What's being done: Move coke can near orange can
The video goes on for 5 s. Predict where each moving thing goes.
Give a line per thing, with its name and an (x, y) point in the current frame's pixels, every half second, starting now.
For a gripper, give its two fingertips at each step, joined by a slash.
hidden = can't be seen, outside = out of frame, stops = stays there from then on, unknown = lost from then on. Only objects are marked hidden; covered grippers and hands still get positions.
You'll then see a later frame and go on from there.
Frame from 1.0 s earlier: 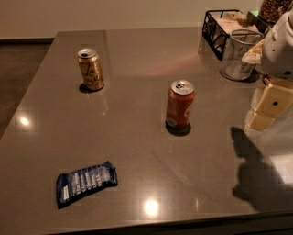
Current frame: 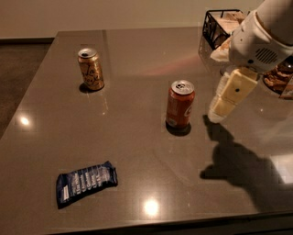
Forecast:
red coke can: (180, 104) (180, 104) (180, 104) (180, 104) (179, 105) (176, 105) (173, 96) (158, 84) (144, 72) (130, 70) (116, 69)
robot gripper: (213, 119)/(212, 56) (194, 126)/(194, 65) (174, 133)/(176, 73) (172, 131)/(174, 78) (172, 125)/(174, 83) (169, 113)/(172, 89) (165, 101)/(169, 79) (150, 88)/(155, 68) (136, 75)/(141, 56) (121, 73)/(128, 56) (107, 72)/(114, 55)

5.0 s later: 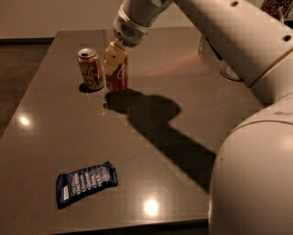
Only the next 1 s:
robot gripper: (107, 72)/(114, 55) (105, 75)/(113, 58) (103, 79)/(112, 61)

